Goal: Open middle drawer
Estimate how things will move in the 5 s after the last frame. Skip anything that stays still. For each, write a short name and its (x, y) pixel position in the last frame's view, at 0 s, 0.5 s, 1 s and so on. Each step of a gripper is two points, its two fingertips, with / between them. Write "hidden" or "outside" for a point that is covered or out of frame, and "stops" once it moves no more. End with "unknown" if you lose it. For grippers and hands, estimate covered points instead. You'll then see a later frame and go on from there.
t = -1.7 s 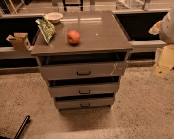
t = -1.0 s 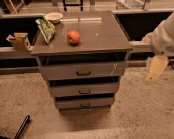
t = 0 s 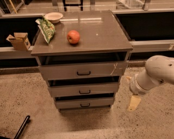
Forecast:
robot gripper with yellow fingers: (130, 111)/(127, 77) (128, 110)/(126, 77) (120, 102)/(117, 73) (113, 101)/(111, 74) (110, 101)/(109, 76) (111, 102)/(109, 78) (111, 101)/(108, 78) (110, 99)/(108, 78) (109, 99)/(107, 77) (109, 98)/(107, 80) (108, 96)/(107, 82)

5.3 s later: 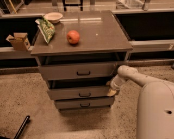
gray drawer with black handle: (84, 89) (84, 90) (84, 92) (84, 92) (84, 92) (84, 94) (85, 99) (85, 102) (85, 103) stops
robot gripper with yellow fingers: (108, 95)/(106, 84) (109, 98)/(106, 85) (110, 102)/(106, 86) (111, 103)/(106, 87) (112, 104)/(107, 89) (113, 107)/(108, 93) (113, 110)/(110, 102) (110, 112)/(104, 102) (111, 110)/(106, 103) (113, 106)/(111, 103) (115, 108)/(111, 101)

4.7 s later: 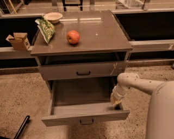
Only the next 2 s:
gray drawer with black handle: (85, 103) (85, 104) (86, 106) (86, 107) (86, 108)
robot gripper with yellow fingers: (114, 105)/(112, 103) (115, 109)/(111, 100) (116, 114)/(110, 96) (116, 118)/(108, 95) (114, 121)/(107, 97)

